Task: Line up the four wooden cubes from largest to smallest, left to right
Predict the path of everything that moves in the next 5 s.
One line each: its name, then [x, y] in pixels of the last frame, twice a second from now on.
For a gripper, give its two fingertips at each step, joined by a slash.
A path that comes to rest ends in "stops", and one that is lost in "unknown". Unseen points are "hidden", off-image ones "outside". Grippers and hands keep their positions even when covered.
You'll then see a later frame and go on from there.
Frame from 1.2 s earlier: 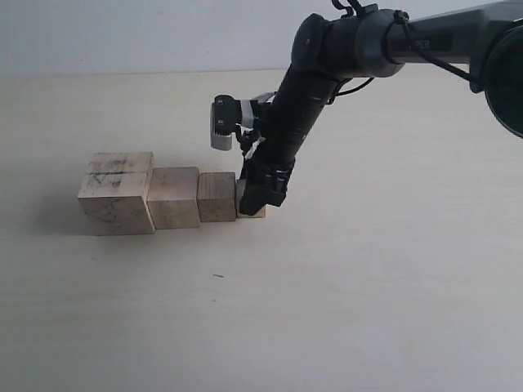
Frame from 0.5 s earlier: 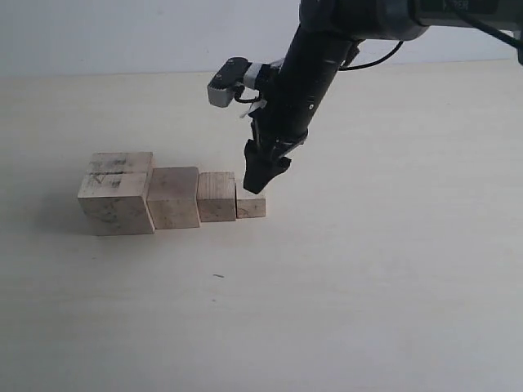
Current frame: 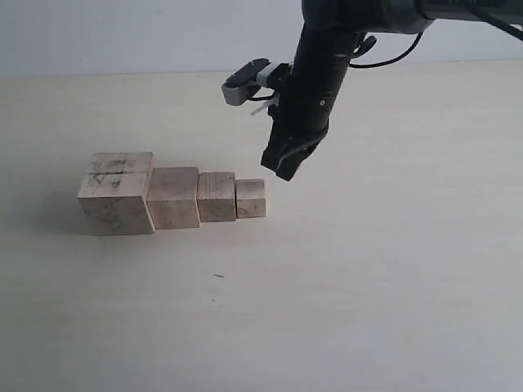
robot's right gripper: [284, 176]/[284, 176] [285, 200]/[285, 200] [271, 209]/[271, 209] [288, 204]/[289, 204] [319, 84]/[319, 84] outside outside outside outside outside outside

